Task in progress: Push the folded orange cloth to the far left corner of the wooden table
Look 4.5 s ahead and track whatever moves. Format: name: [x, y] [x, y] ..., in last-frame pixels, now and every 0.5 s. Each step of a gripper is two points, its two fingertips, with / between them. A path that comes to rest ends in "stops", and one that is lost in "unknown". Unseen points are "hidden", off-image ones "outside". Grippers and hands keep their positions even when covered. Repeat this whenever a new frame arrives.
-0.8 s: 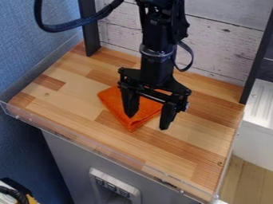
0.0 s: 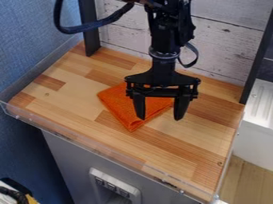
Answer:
folded orange cloth: [136, 101] [136, 101] [136, 101] [136, 101] [136, 101] [135, 101] [126, 97] [104, 86] [89, 80] [81, 78]
black robot gripper: [142, 120]/[177, 120] [157, 120]/[176, 117] [162, 123]/[168, 121] [171, 127]/[177, 126] [179, 132]/[185, 130] [170, 125]/[176, 124] [156, 115]/[160, 115] [133, 99]/[137, 99] [116, 90]/[120, 91] [107, 88]/[111, 89]

